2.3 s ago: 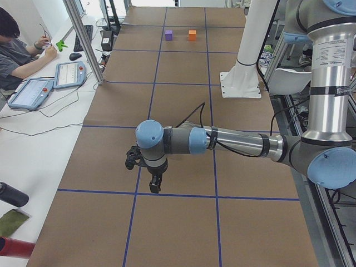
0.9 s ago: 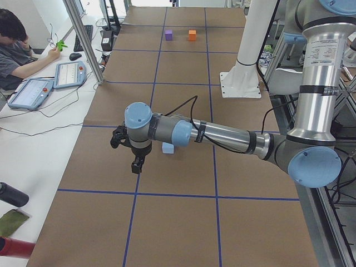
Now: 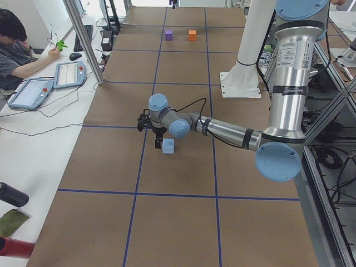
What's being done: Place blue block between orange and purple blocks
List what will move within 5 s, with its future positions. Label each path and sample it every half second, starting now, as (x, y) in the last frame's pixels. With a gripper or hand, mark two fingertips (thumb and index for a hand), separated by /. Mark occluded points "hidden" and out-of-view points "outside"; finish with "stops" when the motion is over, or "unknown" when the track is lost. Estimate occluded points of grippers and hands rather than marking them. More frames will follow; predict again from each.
light blue block: (168, 146) (168, 146) (167, 142) (165, 131) (169, 107) (174, 82) (176, 81) stops
human hand on the left: (24, 42)/(26, 38) (24, 42)/(26, 39) (24, 43)/(26, 40) (24, 43)/(27, 41) (27, 42)/(30, 41) (31, 41)/(35, 42) (34, 45)/(37, 46) (36, 49)/(40, 50) (38, 49)/(42, 50) (37, 44)/(41, 44) (37, 42)/(41, 42)
robot's left gripper: (159, 148)/(162, 134) (164, 150)/(166, 138) (168, 152)/(170, 140) (167, 140)/(168, 132) (166, 104)/(166, 98) (175, 85)/(175, 81) (179, 84)/(179, 78) (174, 80)/(174, 72) (160, 88)/(163, 79) (140, 123)/(149, 112) (138, 175)/(149, 158)
robot's right gripper: (172, 9)/(169, 5) (172, 9)/(169, 5) (172, 9)/(169, 6) (172, 9)/(169, 6) (173, 9)/(169, 6) (173, 9)/(170, 6) (173, 9)/(170, 6) (172, 9)/(169, 5) (169, 16)/(167, 12) (170, 36)/(170, 32) (176, 57)/(176, 51)

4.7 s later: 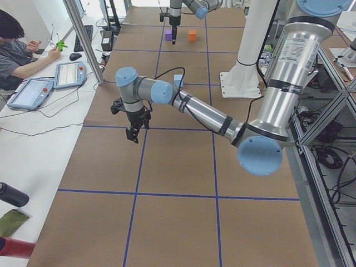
light blue block: (179, 81) (179, 81) (179, 81) (178, 80) (176, 70) (173, 59) (173, 49) (176, 41) (178, 32) stops
human hand on the right: (55, 48)/(58, 48) (55, 48)/(58, 48) (55, 48)/(58, 48) (55, 49)/(58, 48) (52, 53)/(55, 52) (49, 58)/(52, 55) (43, 59)/(47, 56) (32, 51)/(37, 50) (22, 43)/(27, 44) stops
robot's left gripper: (137, 143)/(147, 130) (142, 192)/(152, 173) (148, 200)/(157, 179) (149, 201)/(158, 180) (153, 202)/(161, 181) (155, 203)/(161, 182) (153, 202)/(159, 181) stops
robot's right gripper: (172, 45)/(172, 39) (177, 68)/(177, 60) (179, 80)/(178, 72) (179, 84)/(178, 76) (178, 85)/(178, 78) (176, 73)/(175, 68) (171, 49)/(170, 45) (173, 38)/(173, 34) (178, 34)/(177, 31) stops

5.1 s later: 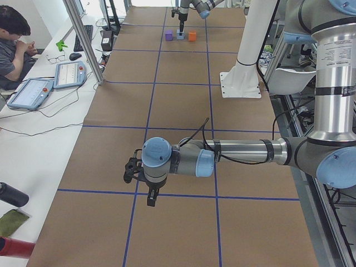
robot's left gripper: (153, 201)/(158, 180) (153, 200)/(158, 179) (153, 200)/(158, 179) (153, 200)/(158, 179) (152, 199)/(158, 178) (157, 197)/(163, 176) (165, 190)/(169, 170) (166, 193)/(170, 173) stops
robot's right gripper: (179, 35)/(179, 31) (177, 26)/(176, 21) (177, 7)/(175, 2) (178, 1)/outside stops

